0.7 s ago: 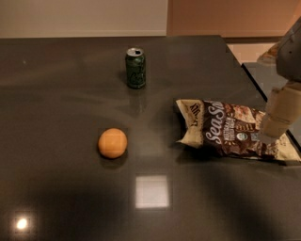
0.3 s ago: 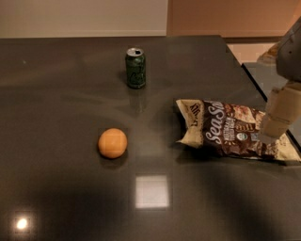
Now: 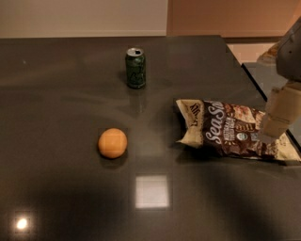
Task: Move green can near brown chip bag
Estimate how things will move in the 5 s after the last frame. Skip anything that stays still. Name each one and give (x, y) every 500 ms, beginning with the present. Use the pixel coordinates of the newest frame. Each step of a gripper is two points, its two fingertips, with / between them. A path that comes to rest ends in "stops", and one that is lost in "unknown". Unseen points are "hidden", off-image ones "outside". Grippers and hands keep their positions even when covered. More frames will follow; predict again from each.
robot gripper: (265, 140)/(258, 61) (233, 114)/(235, 51) (209, 95)/(217, 44) (190, 85)/(201, 46) (173, 80)/(186, 48) (158, 79)/(171, 50) (145, 79)/(157, 52) (138, 78)/(149, 52) (133, 76)/(142, 53) (131, 71)/(135, 58) (133, 66)/(136, 58)

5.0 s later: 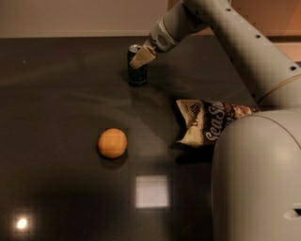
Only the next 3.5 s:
green soda can: (137, 65) (146, 61) (159, 62) (175, 65) (190, 68) (195, 74) (199, 79) (201, 82)
robot gripper: (133, 66)/(136, 58) (142, 63)/(144, 54) (156, 64)/(157, 55) (172, 67)/(172, 58) (188, 70)/(188, 61) (192, 76)/(192, 66) (196, 81)/(196, 72) (199, 85)/(199, 75)

